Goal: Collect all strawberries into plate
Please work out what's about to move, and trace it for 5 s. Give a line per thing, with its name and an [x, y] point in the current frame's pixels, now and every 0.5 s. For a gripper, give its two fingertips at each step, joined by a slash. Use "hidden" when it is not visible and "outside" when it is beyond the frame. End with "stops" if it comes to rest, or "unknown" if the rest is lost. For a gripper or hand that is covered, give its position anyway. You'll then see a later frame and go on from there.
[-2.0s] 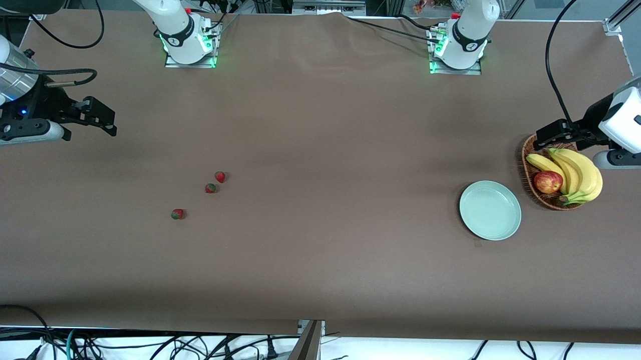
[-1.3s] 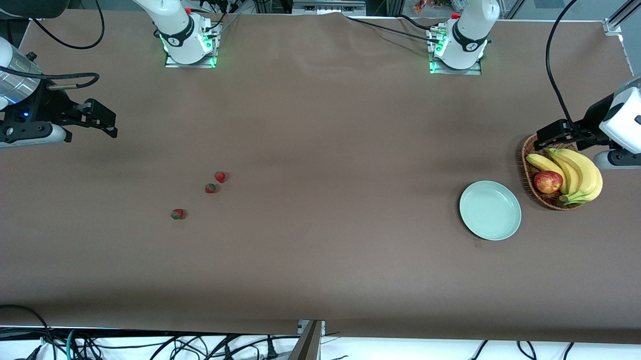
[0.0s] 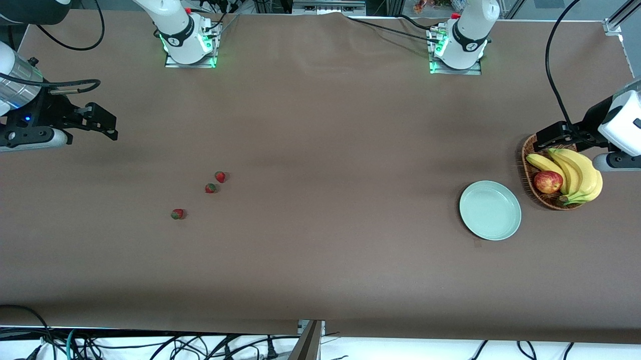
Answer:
robot's right gripper: [73, 141]/[115, 138] [78, 145]/[118, 142] [130, 170]/[165, 164] [159, 221]/[188, 215] [164, 230]/[190, 225] [167, 222]/[191, 218] [167, 217]/[186, 213] [166, 216]/[184, 213] [170, 215]/[179, 214] stops

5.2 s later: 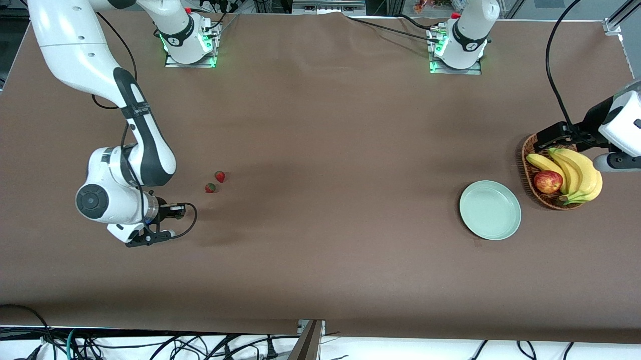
red strawberry: hidden hidden hidden hidden hidden [341, 172] [363, 169] [386, 165] [404, 164] [407, 168] [408, 172]
robot's left gripper: [536, 149]/[575, 148] [536, 149]/[575, 148] [536, 149]/[575, 148] [535, 150]/[573, 149] [534, 150]/[572, 149] [534, 150]/[573, 150] [527, 152]/[566, 153] [528, 159]/[568, 159] [518, 200]/[552, 198] [479, 218]/[508, 218] [436, 201]/[463, 202]
robot's right gripper: [172, 215]/[180, 214] [173, 207]/[182, 205] [210, 193]/[219, 193] [252, 178]/[261, 179] [296, 169]/[304, 172] [330, 170]/[338, 174] [363, 169]/[369, 173] [385, 165]/[391, 170] [396, 159]/[403, 163] [380, 161]/[399, 172] [333, 164]/[360, 171]

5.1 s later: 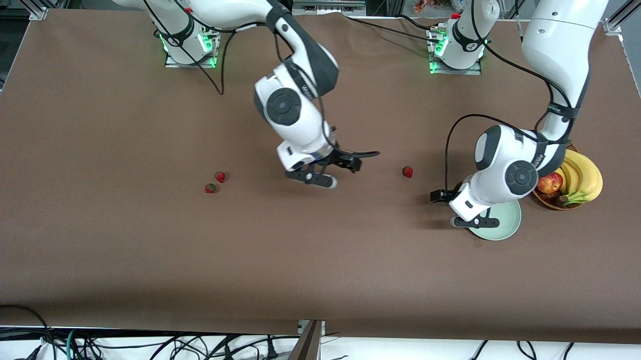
robot's left gripper: [433, 199]/[459, 200] [405, 187]/[432, 187] [399, 175]/[424, 176] [399, 169]/[420, 170] [398, 170]/[418, 170] [402, 171]/[412, 171] [405, 174]/[414, 174] [454, 195]/[463, 196] [481, 196]/[491, 198] [493, 199]/[503, 201] [486, 202]/[510, 206]
robot's right gripper: [322, 164]/[350, 170] [239, 177]/[268, 176] [204, 187]/[231, 183] [198, 188]/[224, 184] [199, 188]/[220, 185] [201, 190]/[219, 187] [204, 190]/[217, 188] [208, 191]/[218, 189] [220, 186]/[230, 185] [261, 172]/[272, 173] [335, 162]/[346, 166]

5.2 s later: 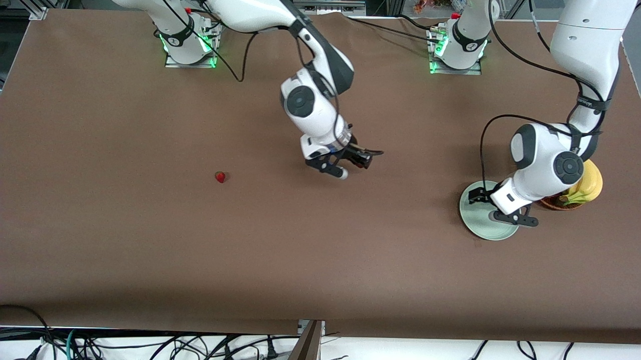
red strawberry: hidden [391, 152] [387, 146] [382, 142] hidden hidden hidden hidden hidden [481, 193] [484, 199]
robot's left gripper: [472, 202]/[498, 207] [450, 198]/[475, 203] [416, 186]/[442, 189] [384, 158]/[409, 161] [365, 135]/[389, 136] [368, 136]/[392, 138] [374, 139]/[386, 140] [376, 139]/[384, 140] [405, 157]/[414, 159] [476, 186]/[485, 189] [478, 196]/[486, 199]
robot's right gripper: [354, 163]/[365, 167] [366, 160]/[385, 166] [328, 164]/[353, 174] [255, 177]/[284, 179] [212, 184]/[239, 181] [205, 181]/[228, 179] [209, 180]/[224, 178] [216, 181]/[225, 180] [250, 182]/[259, 182] [323, 169]/[332, 171] [365, 168]/[378, 173]

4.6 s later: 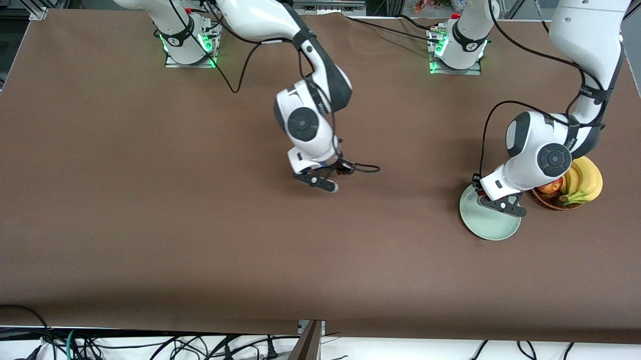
red strawberry: [481, 193] [485, 201] hidden [489, 208] stops
robot's left gripper: [477, 189]/[485, 192] [482, 198]/[491, 201] [469, 195]/[494, 203] [419, 179]/[445, 184] [380, 149]/[405, 154] [354, 120]/[378, 121] [345, 108]/[370, 107] [345, 105]/[369, 103] [345, 106]/[369, 105] [343, 104]/[366, 104] [344, 106]/[363, 106]
robot's right gripper: [335, 169]/[345, 172] [367, 167]/[381, 172] [334, 178]/[356, 187] [303, 186]/[330, 194] [256, 196]/[285, 198] [220, 190]/[251, 191] [190, 160]/[225, 160] [155, 132]/[193, 131] [120, 111]/[159, 108] [107, 111]/[145, 108] [95, 116]/[136, 114]

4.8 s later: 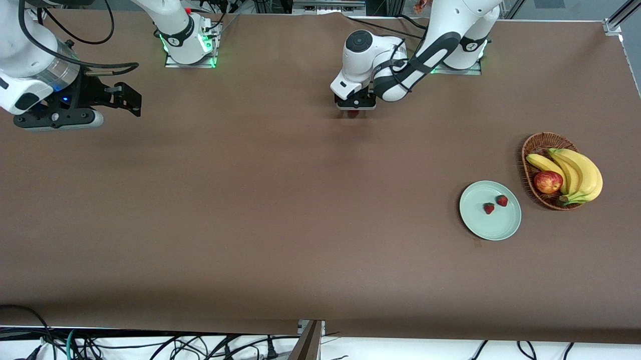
red strawberry: [353, 112] hidden hidden hidden hidden [477, 195] [482, 210] stops
robot's left gripper: [343, 106]/[364, 106] [347, 108]/[357, 108] [357, 125]/[366, 125] [399, 160]/[409, 161] [450, 178]/[460, 181] [471, 185]/[484, 190] [473, 197]/[501, 207] [489, 190]/[522, 198] [511, 164]/[547, 167] [538, 132]/[579, 133] [527, 122]/[566, 122]
robot's right gripper: [97, 116]/[138, 114] [90, 117]/[132, 115] [77, 122]/[121, 120] stops

